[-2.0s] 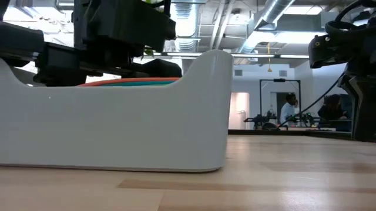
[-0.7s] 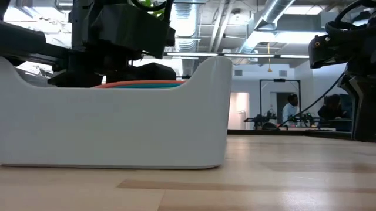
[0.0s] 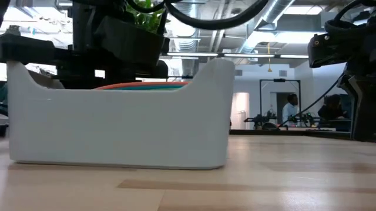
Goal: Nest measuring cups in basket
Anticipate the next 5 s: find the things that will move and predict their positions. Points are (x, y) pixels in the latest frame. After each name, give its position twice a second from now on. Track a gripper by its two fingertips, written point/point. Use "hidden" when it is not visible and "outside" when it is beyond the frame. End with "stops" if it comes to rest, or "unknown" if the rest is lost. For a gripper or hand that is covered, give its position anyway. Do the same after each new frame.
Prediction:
white plastic basket: (120, 121) (116, 121) (113, 121) (106, 121) (101, 120) (105, 119) (110, 118) stops
stack of colorful measuring cups: (146, 112) (140, 112) (134, 112) (125, 112) (117, 112) (124, 112) (131, 112) stops
robot's left gripper: (105, 134)/(95, 135) (111, 124)/(85, 127) (100, 123)/(74, 125) (102, 129)/(75, 131) (112, 129)/(89, 133) (107, 136)/(86, 139) (108, 131)/(107, 132) (107, 104)/(107, 104) (104, 89)/(94, 89) (93, 87)/(78, 87) (95, 63)/(81, 56)
robot's right gripper: (360, 142)/(357, 142) (360, 142)/(357, 142) (359, 142)/(357, 141) (366, 144)/(363, 143) (366, 144)/(363, 143) (368, 144)/(365, 143) (368, 144)/(365, 143) (372, 145)/(369, 144) (372, 145)/(369, 144) (373, 145)/(370, 145) outside/(375, 146)

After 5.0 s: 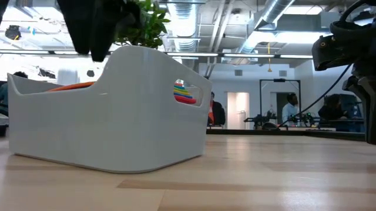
white plastic basket: (112, 117) (112, 117) (112, 117) (112, 117) (115, 116) (130, 111) (138, 115) (152, 121) (168, 122) stops
stack of colorful measuring cups: (134, 111) (134, 111) (134, 111) (134, 111) (135, 110) (142, 104) (150, 107) (163, 112) (179, 112) stops
robot's left gripper: (95, 63)/(81, 56) (58, 38)/(37, 34) outside outside outside (33, 140)/(33, 140) (27, 142)/(27, 142) (66, 134)/(66, 134) (81, 140)/(81, 140) (44, 85)/(44, 85) (89, 57)/(89, 57)
robot's right gripper: outside/(375, 146) (375, 145)/(371, 145) (278, 98)/(277, 101) (208, 54)/(208, 54) (183, 87)/(183, 88) (203, 97)/(203, 97) (204, 62)/(204, 62) (274, 56)/(273, 56) (298, 65)/(296, 66) (232, 66)/(232, 66) (188, 51)/(189, 50)

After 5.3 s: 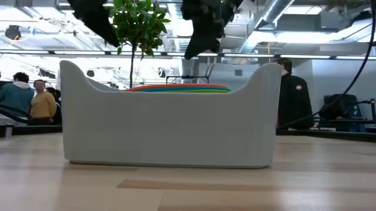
robot's left gripper: (119, 48)/(119, 48) (129, 59)/(129, 59) (108, 70)/(108, 70) stops
robot's right gripper: (185, 56)/(185, 57) (178, 40)/(178, 42) outside (138, 4)/(138, 7) (161, 11)/(161, 14) (169, 39)/(169, 44) (181, 43)/(175, 53) (179, 44)/(171, 57) (173, 43)/(167, 55) (168, 42)/(166, 54) (176, 49)/(181, 61)

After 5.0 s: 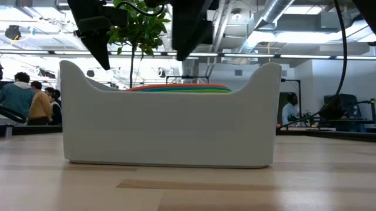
stack of colorful measuring cups: (180, 112) (180, 112) (180, 112) (180, 112) (182, 112) (183, 112) (172, 110) (173, 108) (183, 100) (184, 74) (186, 65)
robot's right gripper: (176, 49)/(181, 61) (202, 62)/(207, 69) (201, 78)/(209, 91) (205, 94)/(214, 102) (197, 113)/(208, 120) (198, 118)/(205, 123) (192, 119)/(196, 121) (199, 120)/(202, 121) (211, 106)/(213, 107) (206, 77)/(208, 80) (210, 57)/(212, 59)

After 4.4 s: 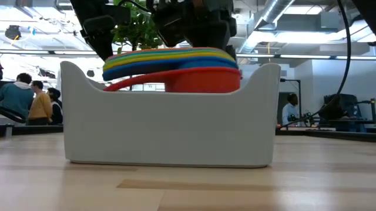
stack of colorful measuring cups: (183, 76) (186, 67) (182, 69) (182, 90) (182, 99) (183, 105) hidden hidden hidden hidden hidden
robot's left gripper: (113, 69)/(113, 69) (113, 69)/(113, 69) (112, 69)/(112, 69) (106, 71)/(106, 71) (89, 73)/(89, 73) (87, 74)/(87, 74) (87, 74)/(87, 74) (87, 74)/(87, 74) (87, 74)/(87, 74) (93, 72)/(93, 72) outside
robot's right gripper: (205, 86)/(206, 89) (209, 49)/(211, 52) (194, 73)/(195, 74) (195, 92)/(196, 93) (194, 103)/(196, 104) (194, 104)/(199, 106) (197, 111)/(202, 113) (197, 109)/(208, 114) (186, 58)/(199, 73) (234, 17)/(241, 43) (270, 32)/(272, 34)

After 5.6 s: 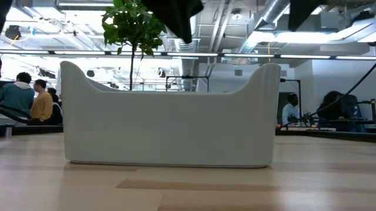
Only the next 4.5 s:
robot's left gripper: (189, 43)/(181, 38) (171, 69)/(159, 64) (136, 113)/(113, 113) (148, 131)/(115, 135) (150, 135)/(116, 136) (154, 150)/(121, 155) (151, 155)/(128, 159) (145, 156)/(139, 157) (186, 122)/(163, 124) (206, 125)/(181, 128)
robot's right gripper: (290, 32)/(292, 33) (294, 62)/(295, 61) (305, 68)/(305, 67) (315, 54)/(314, 54) (317, 53)/(316, 53) (320, 53)/(318, 53) stops

